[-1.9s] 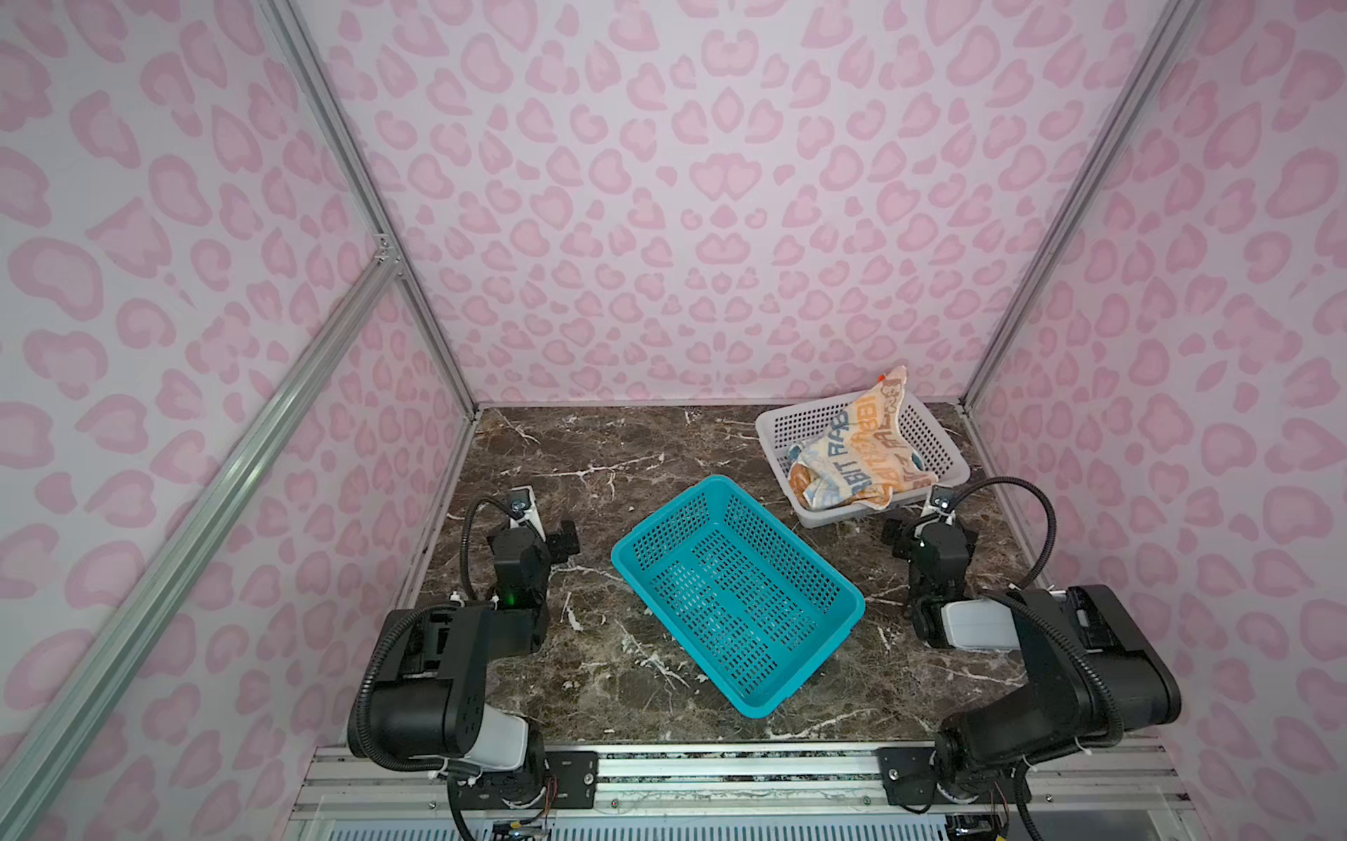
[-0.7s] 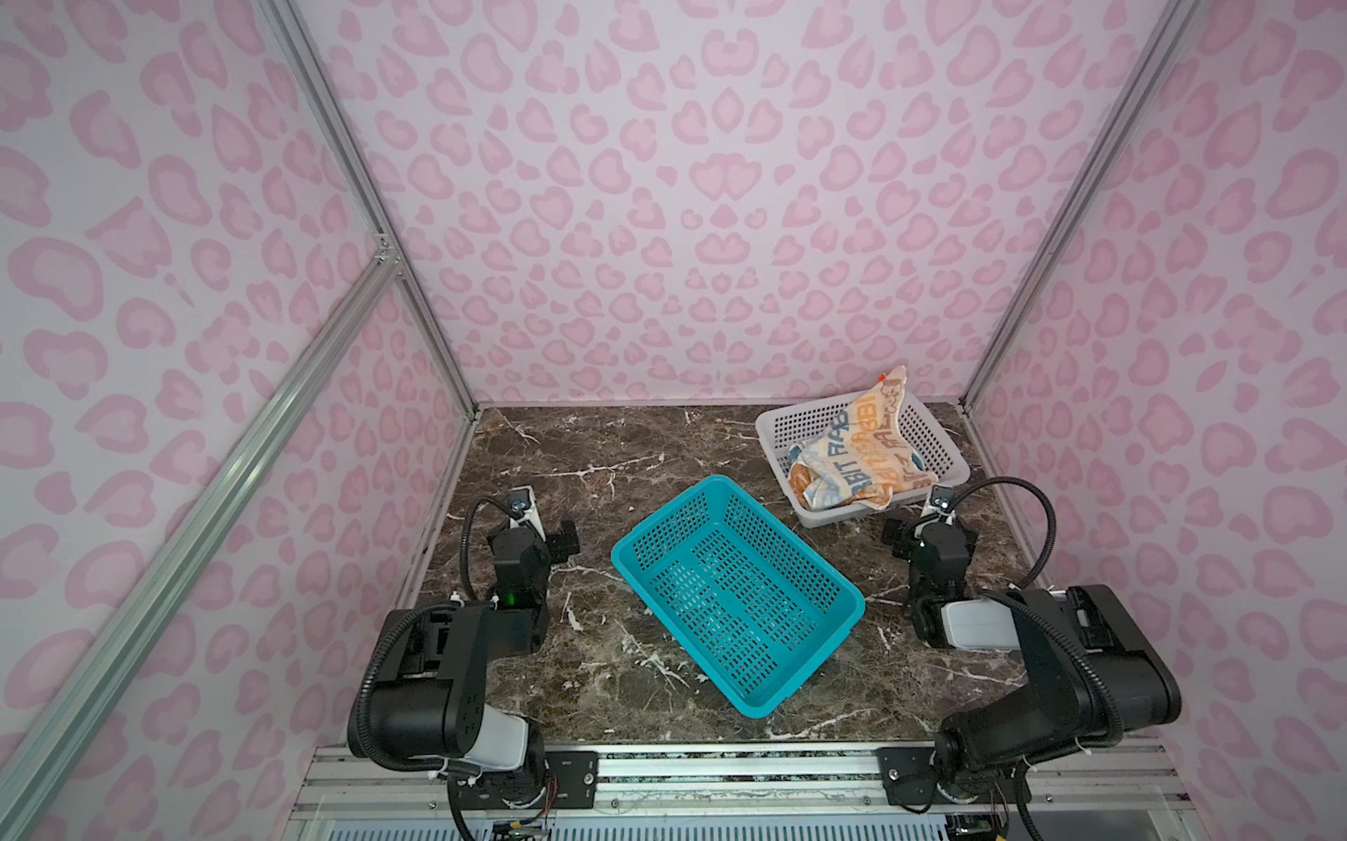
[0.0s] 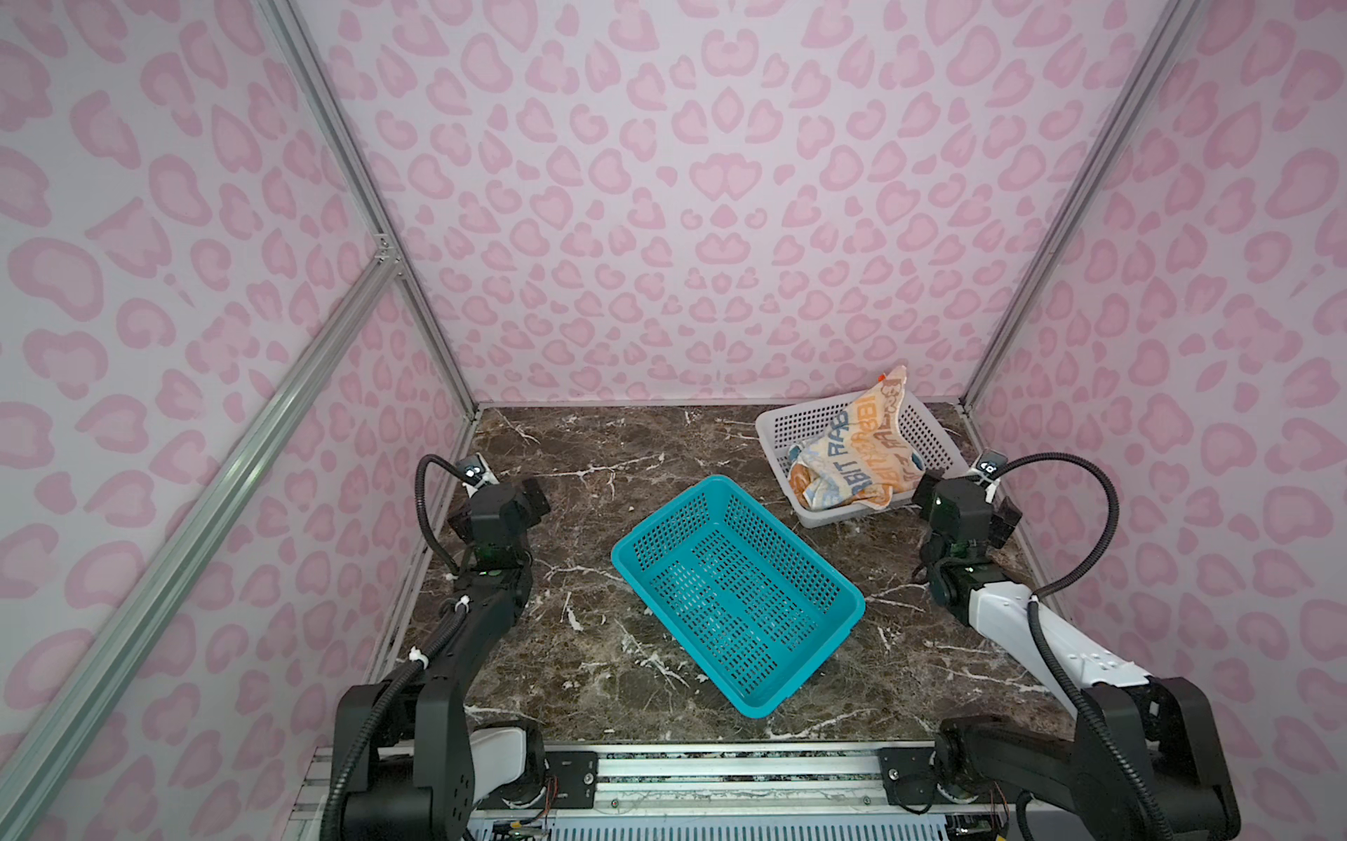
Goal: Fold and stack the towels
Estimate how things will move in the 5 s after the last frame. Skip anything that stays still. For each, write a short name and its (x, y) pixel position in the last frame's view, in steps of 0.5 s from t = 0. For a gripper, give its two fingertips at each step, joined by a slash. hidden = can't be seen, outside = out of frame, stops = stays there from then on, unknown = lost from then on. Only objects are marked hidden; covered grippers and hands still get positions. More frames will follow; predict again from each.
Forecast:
teal plastic basket: (737, 591) (737, 591) (723, 580) (710, 570) (697, 561) (697, 559) (697, 559) (699, 559) (712, 579) (631, 522) (549, 488)
robot's left gripper: (470, 498)/(520, 475) (529, 507)/(576, 483) (585, 546)/(630, 530) (594, 556)/(638, 539) (591, 572)/(636, 554) (601, 571)/(637, 556) (620, 581)/(643, 572) (627, 585)/(644, 578) (638, 581)/(640, 579) (584, 542)/(587, 539) (519, 528)/(520, 523)
robot's right gripper: (945, 472)/(1004, 500) (890, 491)/(944, 515) (811, 548)/(853, 550) (788, 564)/(811, 559) (734, 516)/(752, 509) (733, 489)/(783, 474) (800, 502)/(856, 499) (807, 507)/(863, 506) (802, 508)/(857, 506) (783, 511)/(836, 508) (744, 512)/(795, 503)

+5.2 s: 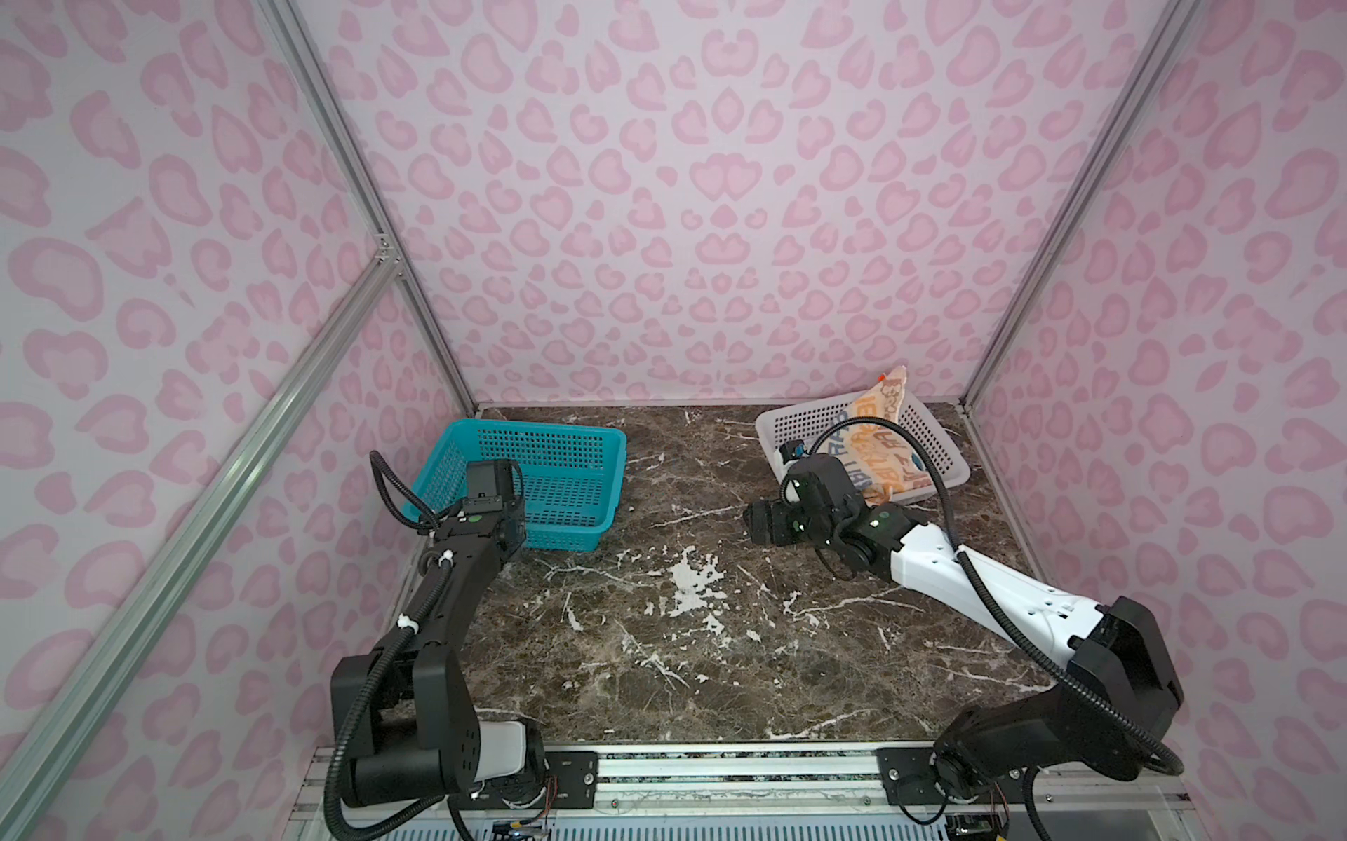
white plastic basket: (861, 456) (861, 456) (861, 456) (861, 456) (861, 456) (862, 457) (884, 465) (908, 478) (923, 488) (935, 489) (948, 490)
striped towel with RABBIT lettering: (861, 452) (861, 452) (861, 452) (860, 453) (858, 453) (857, 455) (879, 460) (903, 473) (917, 485) (926, 485) (937, 484)
orange patterned towel: (852, 469) (852, 469) (852, 469) (852, 469) (852, 469) (852, 470) (885, 477) (921, 492) (942, 505) (954, 505) (969, 505)
blue patterned towel: hidden hidden (806, 463) (806, 463) (806, 463) (806, 464) (834, 484) (870, 515) (892, 536) (904, 536) (918, 536)
robot's left gripper: (504, 523)/(504, 518) (499, 517)/(499, 504) (498, 531)/(501, 480) (558, 486)/(588, 446) (645, 489)/(690, 473) (658, 495)/(703, 482) (664, 505)/(710, 493) (675, 518)/(721, 507) (694, 514)/(740, 503) (695, 522)/(741, 511) (703, 522)/(749, 511)
robot's right gripper: (745, 515)/(796, 506) (759, 509)/(811, 502) (785, 497)/(838, 496) (825, 425)/(872, 446) (786, 385)/(824, 409) (773, 407)/(803, 425) (786, 436)/(806, 445) (828, 520)/(851, 527) (834, 498)/(870, 505) (867, 511)/(871, 511) (882, 507)/(888, 506)

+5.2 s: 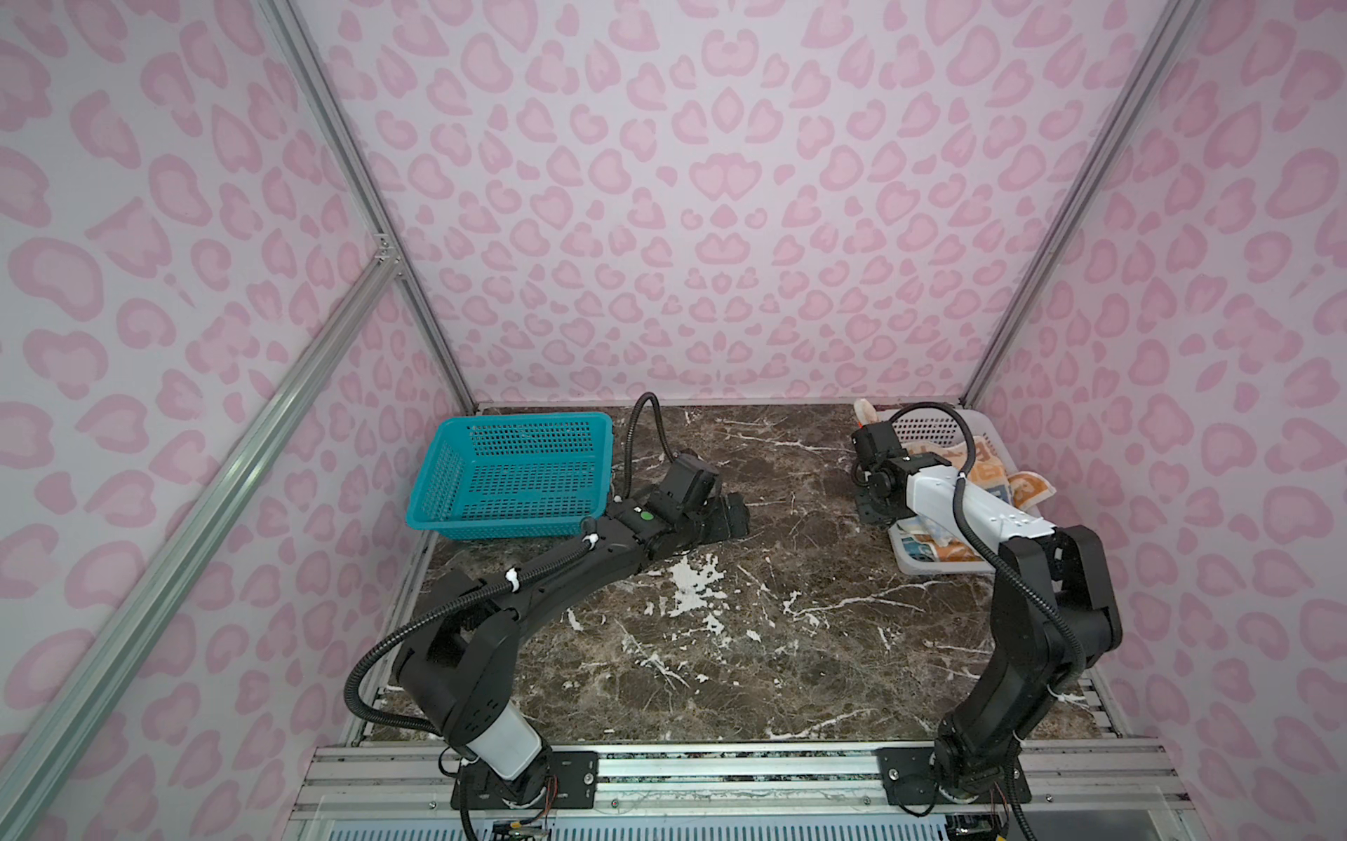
striped towel with RABBIT lettering: (941, 484) (937, 484) (933, 484) (916, 488) (844, 508) (772, 528) (738, 535) (734, 530) (740, 514) (750, 510) (762, 507)
blue patterned towel: (924, 536) (923, 532) (922, 529) (922, 523) (923, 511) (924, 499) (923, 490) stops
robot's left gripper: (702, 523)/(748, 512) (711, 513)/(758, 504) (733, 504)/(781, 498) (734, 509)/(781, 503) (702, 501)/(751, 492) (635, 529)/(682, 512) (636, 549)/(683, 532) (632, 555)/(678, 537) (629, 565)/(676, 547) stops
robot's right gripper: (875, 510)/(896, 505) (920, 484)/(977, 500) (941, 513)/(977, 538) (964, 504)/(966, 506) (861, 414)/(863, 414) (781, 441)/(785, 441) (768, 514)/(808, 515) (725, 557)/(762, 559) (766, 518)/(803, 522) (734, 562)/(770, 552) (732, 577)/(753, 569)

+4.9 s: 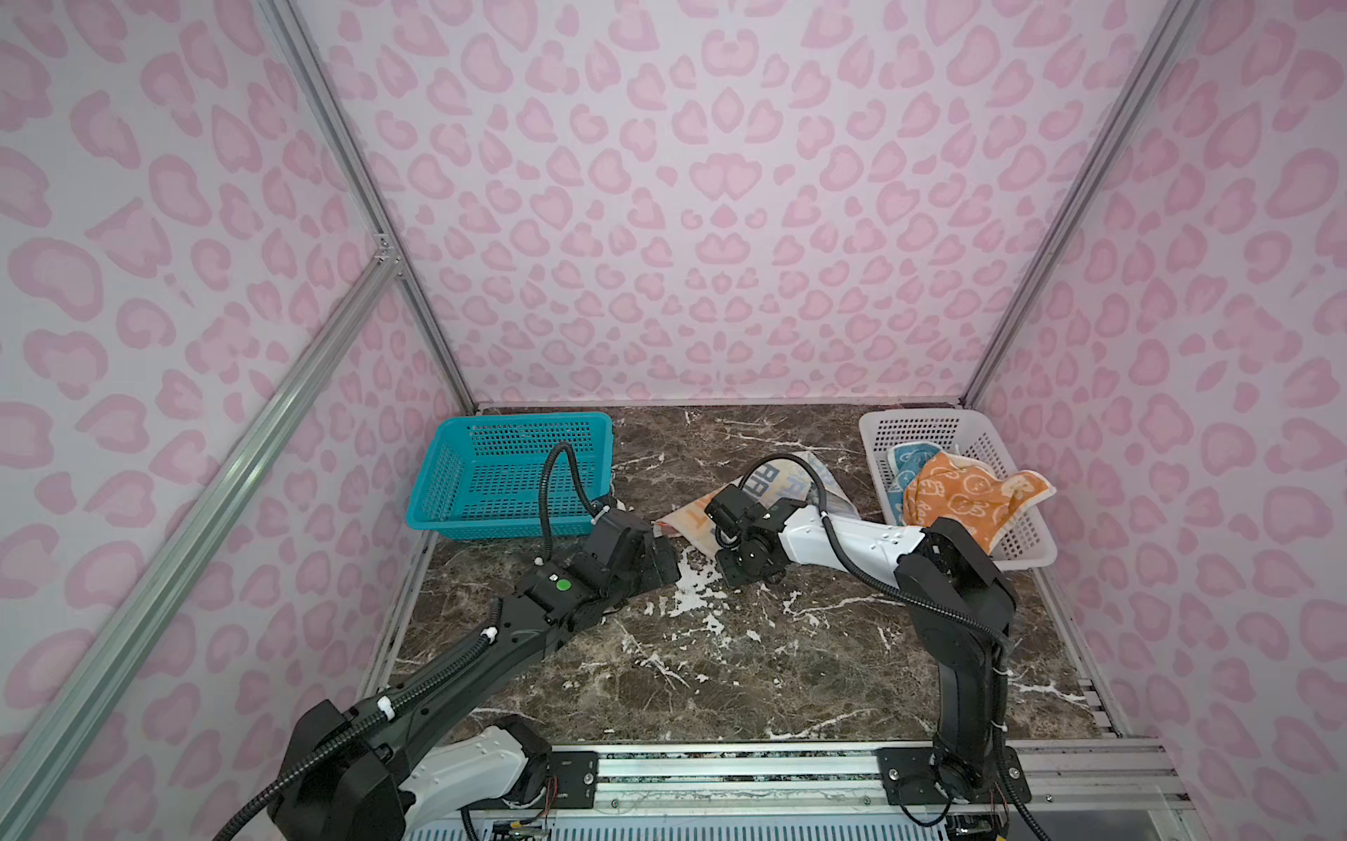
striped towel with RABBIT lettering: (762, 507) (762, 507) (775, 511) (782, 514) (790, 517) (798, 519) (798, 519) (800, 519) (800, 519) (800, 519) (791, 507)
robot's left gripper: (627, 567)/(675, 551) (628, 568)/(675, 552) (658, 578)/(708, 571) (701, 591)/(746, 593) (720, 589)/(749, 594) (719, 599)/(744, 604) (725, 593)/(742, 596) (737, 601)/(750, 604) (736, 608)/(750, 612) (742, 612)/(742, 612) (732, 513)/(733, 513)
robot's right gripper: (727, 577)/(753, 567) (749, 574)/(751, 573) (812, 556)/(813, 556) (837, 581)/(839, 581) (835, 578)/(837, 578) (834, 580)/(835, 580) (833, 579)/(835, 579) (834, 581)/(835, 581) (834, 582)/(836, 582) (834, 582)/(836, 583) (832, 500)/(834, 500)

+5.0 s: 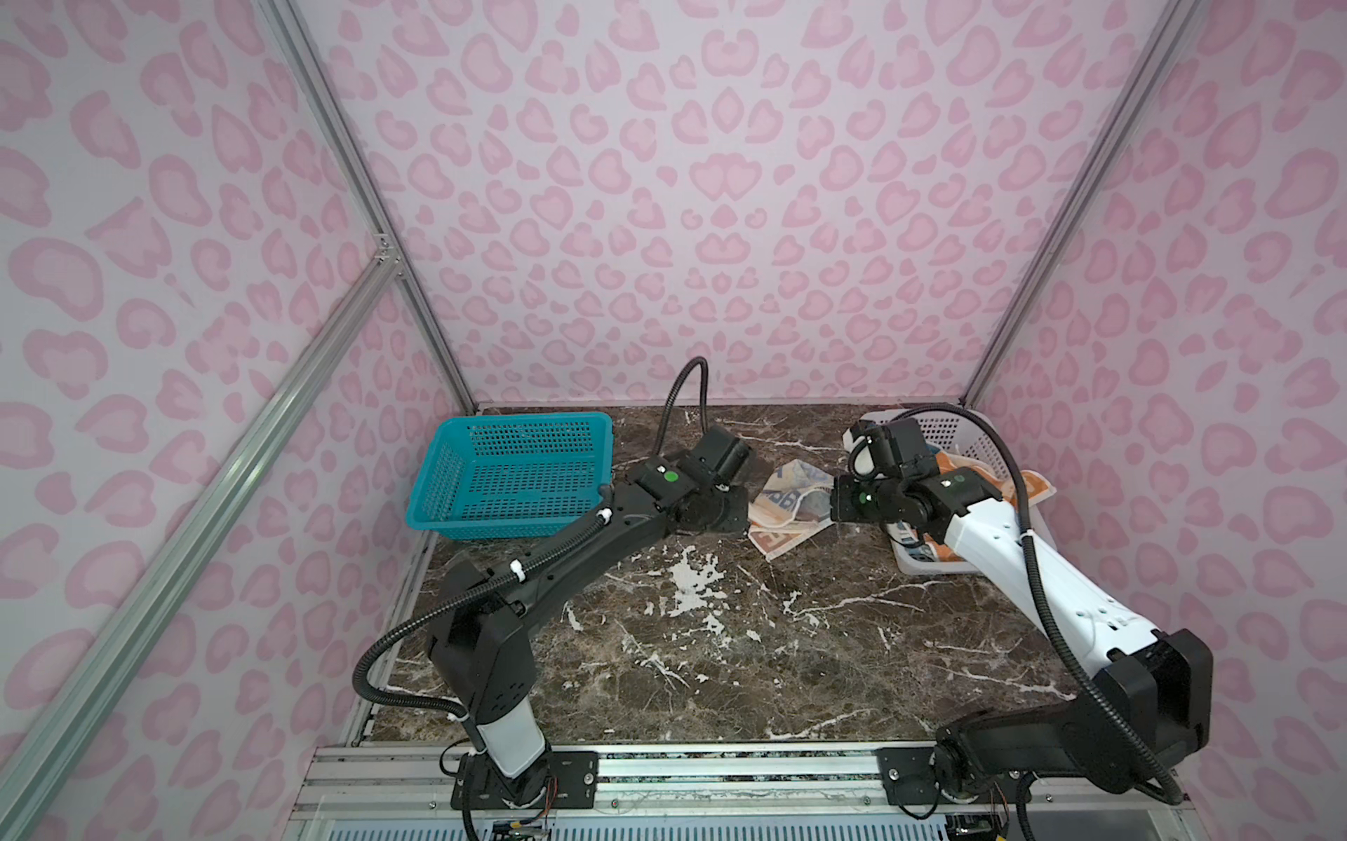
striped towel with RABBIT lettering: (791, 507) (777, 465) (756, 483) (746, 530) (734, 552) (732, 570) (731, 570) (731, 566) (732, 546) stops
robot's left gripper: (732, 513)/(733, 513) (690, 388)/(690, 388) (650, 409)/(651, 409) (661, 419)/(661, 419) (666, 445)/(666, 445) (667, 508)/(667, 508) (664, 580)/(664, 580) (665, 573)/(666, 573) (666, 522)/(666, 521) (666, 561)/(666, 561) (664, 592)/(664, 592)
robot's right gripper: (832, 500)/(834, 500) (849, 379)/(851, 379) (866, 414)/(868, 413) (826, 419)/(828, 419) (795, 447)/(797, 447) (799, 513)/(800, 513) (800, 594)/(802, 594) (790, 578)/(791, 578) (794, 529)/(796, 529) (803, 575)/(805, 575) (797, 608)/(798, 608)

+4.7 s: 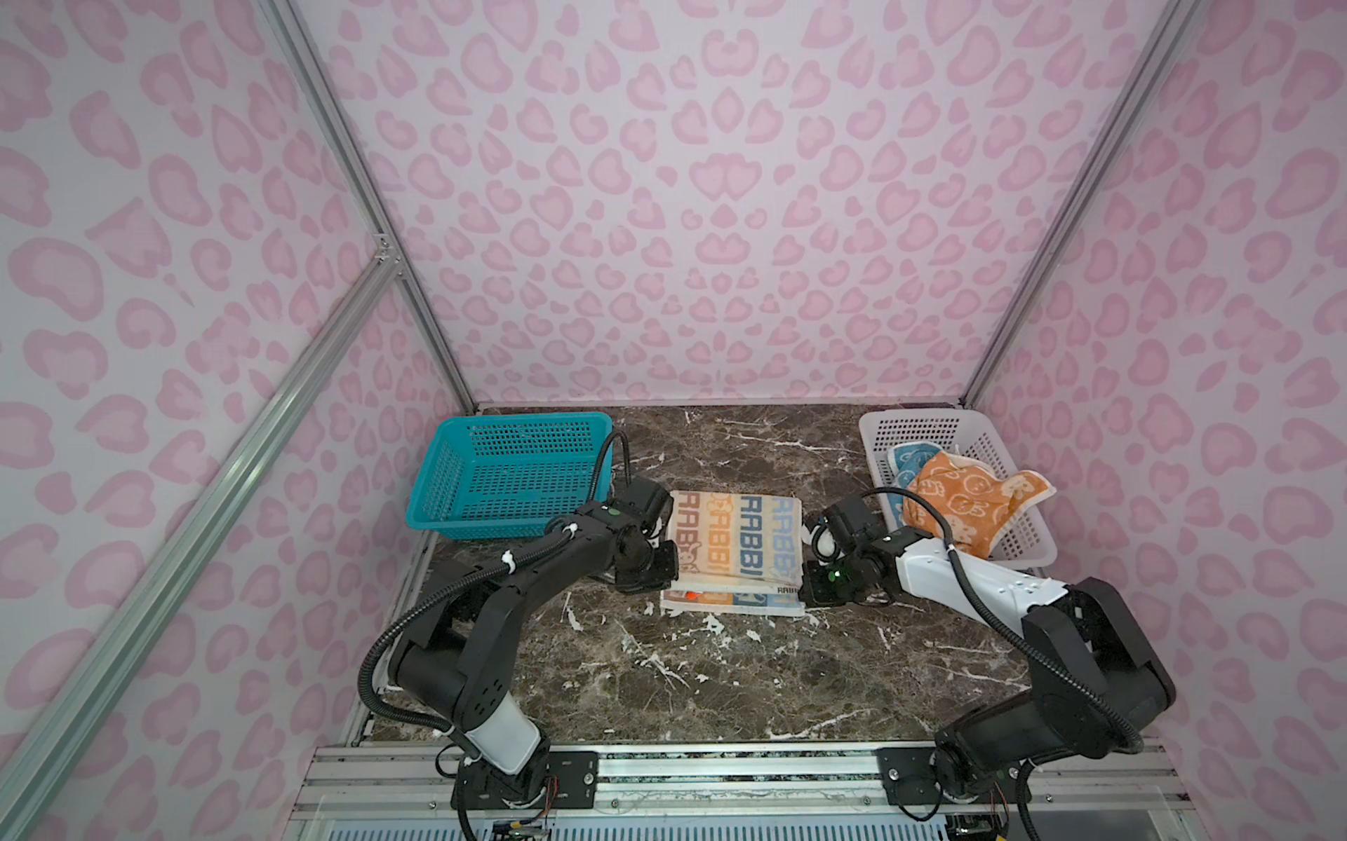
robot's left gripper: (667, 580)/(667, 580) (663, 591)/(666, 590) (654, 554)/(700, 546) (684, 483)/(720, 459) (687, 498)/(721, 474) (682, 500)/(717, 478) (678, 484)/(716, 466) (670, 487)/(710, 472) (658, 496)/(700, 486) (663, 497)/(682, 493) (665, 495)/(676, 493)
robot's right gripper: (803, 596)/(804, 596) (795, 608)/(803, 608) (783, 565)/(831, 563) (762, 480)/(796, 499) (755, 483)/(782, 507) (775, 476)/(805, 494) (782, 494)/(811, 495) (782, 497)/(799, 496) (784, 496)/(790, 496) stops

